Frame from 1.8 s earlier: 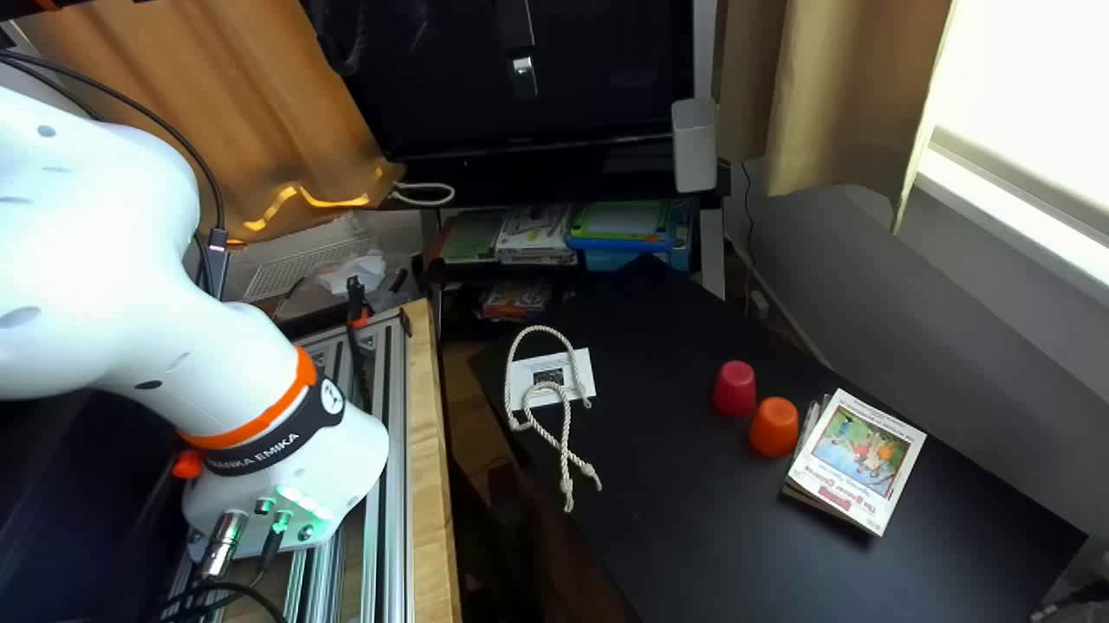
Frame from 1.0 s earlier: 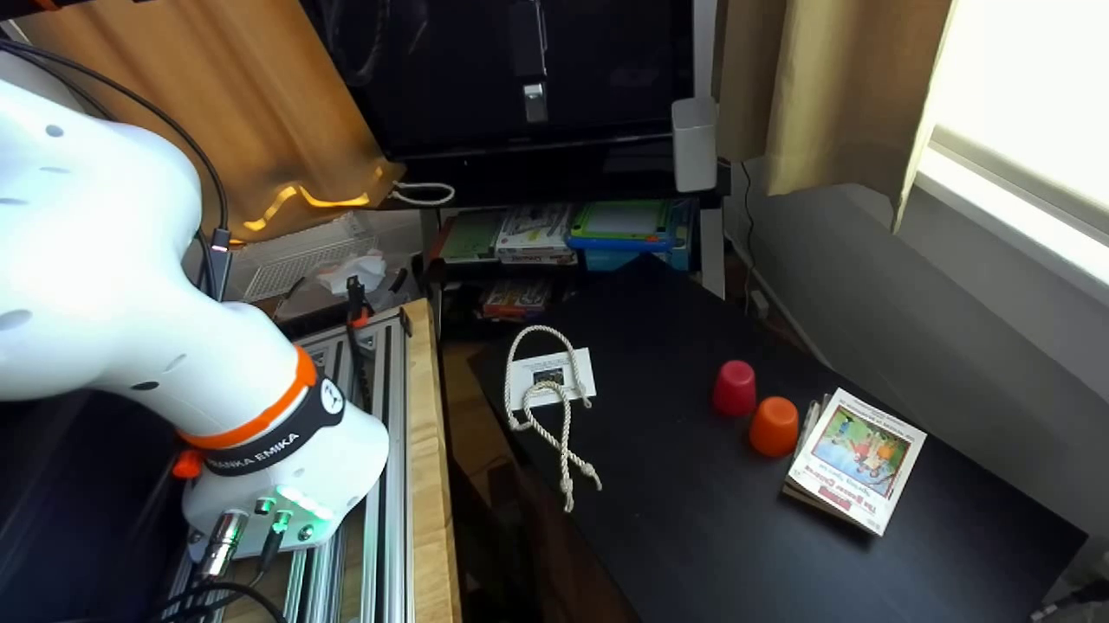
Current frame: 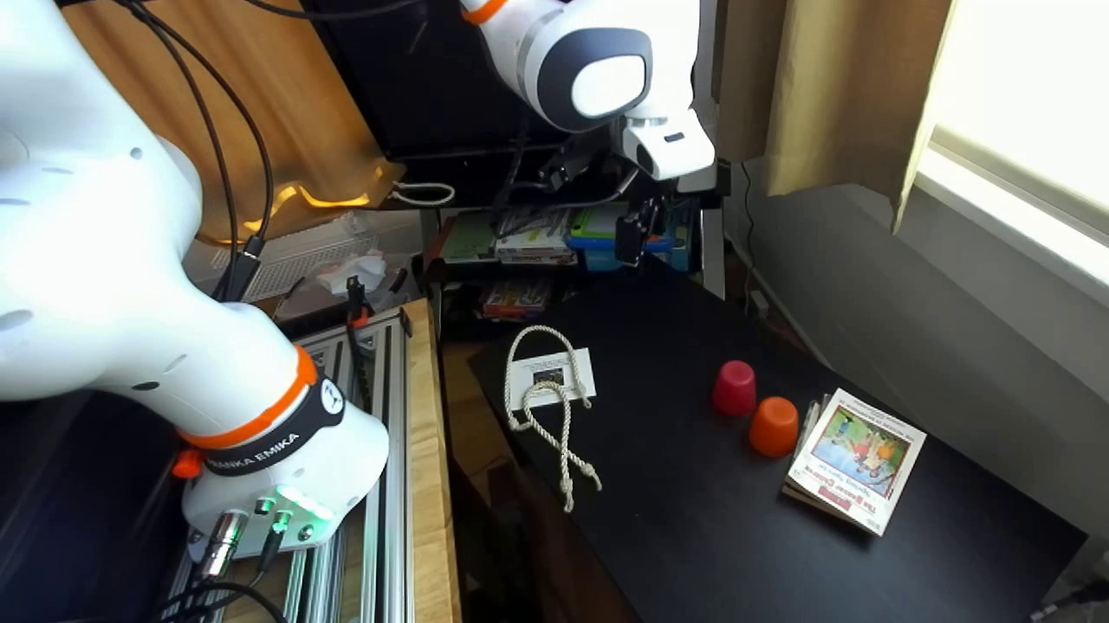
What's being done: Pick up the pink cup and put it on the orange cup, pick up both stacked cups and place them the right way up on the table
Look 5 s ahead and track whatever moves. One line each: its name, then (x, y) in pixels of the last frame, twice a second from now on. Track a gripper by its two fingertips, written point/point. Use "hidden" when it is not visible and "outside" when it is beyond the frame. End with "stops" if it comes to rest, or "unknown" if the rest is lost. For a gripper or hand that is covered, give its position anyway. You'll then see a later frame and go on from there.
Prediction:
pink cup: (735, 388) (735, 388) (735, 388) (735, 388) (735, 388) (737, 389) (739, 390) (753, 372) (779, 361) (785, 377) (771, 397)
gripper: (637, 272)/(656, 234) (635, 285)/(657, 247) (684, 341)/(709, 305) (704, 369)/(728, 334) (721, 374)/(742, 339) (726, 384)/(747, 348) (728, 389)/(744, 364) (741, 382)/(759, 358) (775, 354)/(796, 326) (770, 378)/(792, 351) (757, 393)/(780, 366)

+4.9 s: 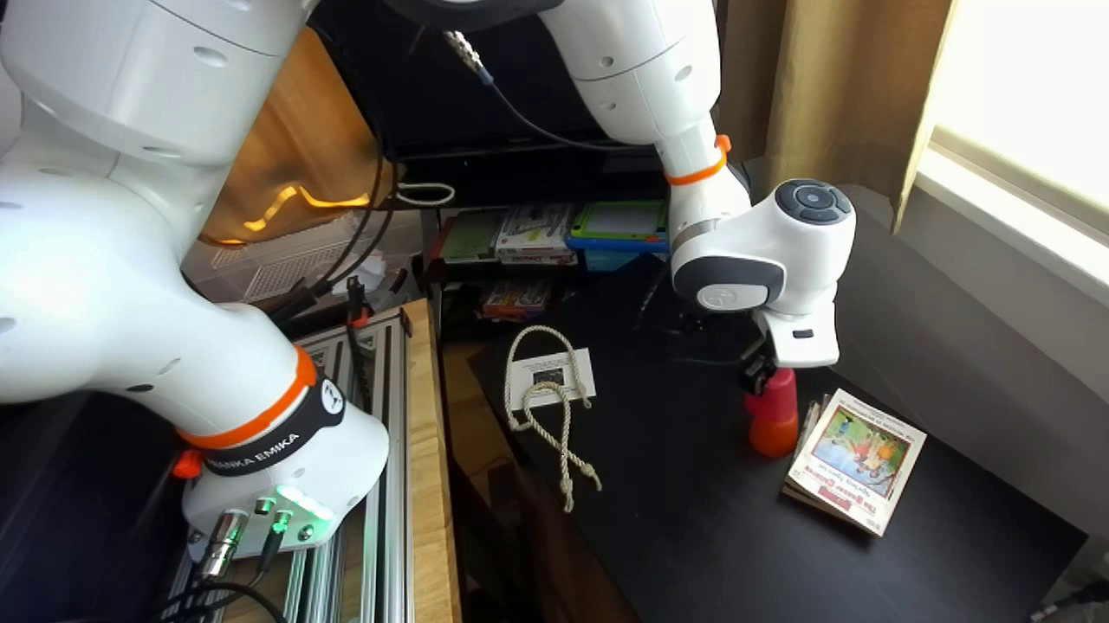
pink cup: (771, 395) (771, 414) (761, 414) (750, 414) (750, 412) (750, 412) (750, 412) (750, 412) (750, 412) (750, 404) (750, 384)
orange cup: (773, 426) (771, 427) (761, 422) (750, 417) (750, 415) (750, 415) (750, 415) (750, 415) (750, 415) (750, 407) (750, 389)
gripper: (759, 392)/(782, 365) (756, 403)/(780, 377) (746, 407)/(770, 382) (735, 402)/(761, 372) (745, 387)/(774, 350) (760, 395)/(789, 356) (765, 423)/(790, 381) (751, 437)/(776, 396) (747, 434)/(775, 397) (744, 417)/(768, 392) (746, 392)/(770, 370)

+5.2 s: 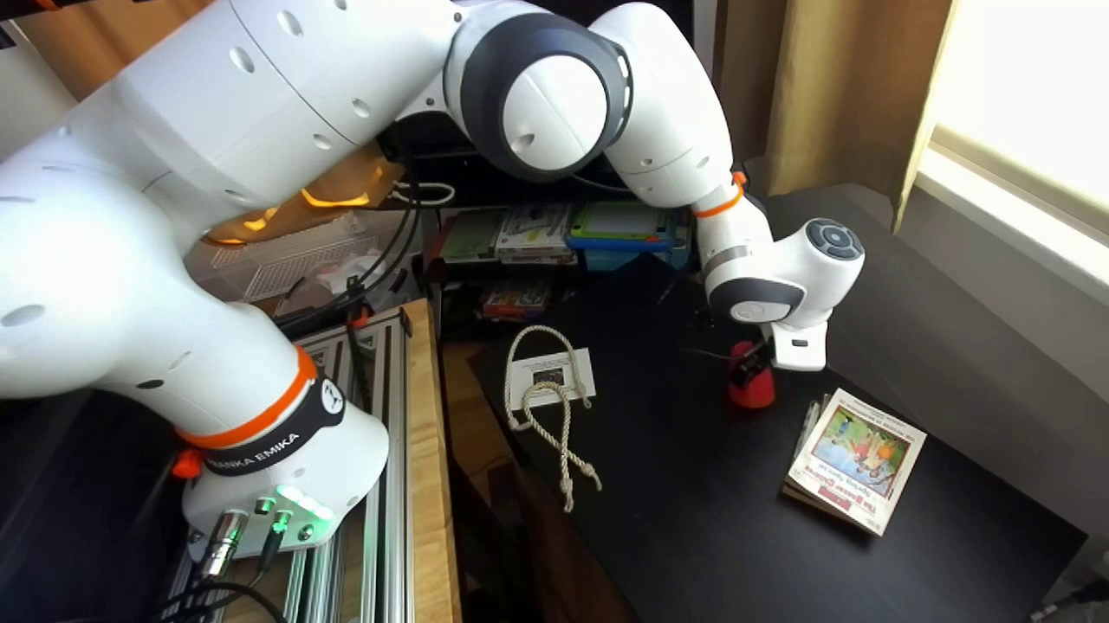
pink cup: (750, 376) (762, 386) (759, 394) (732, 390) (730, 389) (732, 388) (736, 385) (740, 381) (743, 377) (746, 371) (748, 365)
gripper: (742, 387)/(766, 365) (753, 392)/(776, 371) (748, 400)/(772, 378) (739, 405)/(770, 378) (739, 410)/(772, 385) (731, 415)/(771, 393) (718, 409)/(764, 395) (724, 403)/(773, 395) (730, 394)/(778, 387) (728, 387)/(774, 382) (734, 384)/(756, 382)

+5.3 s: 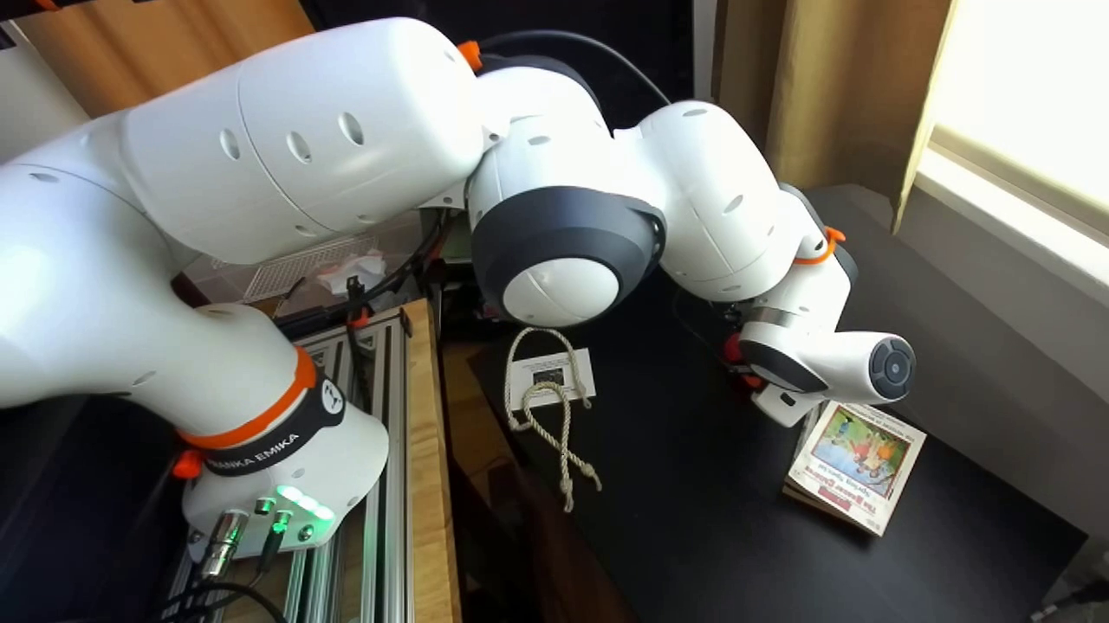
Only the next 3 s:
pink cup: (750, 362) (729, 344) (744, 364) (757, 385) (762, 400) stops
orange cup: (754, 365) (734, 347) (748, 364) (760, 382) (764, 395) stops
gripper: (736, 369)/(740, 368) (716, 351)/(720, 350) (724, 368)/(727, 367) (751, 392)/(755, 390) (741, 398)/(764, 386) (735, 387)/(777, 364) (740, 357)/(768, 322)

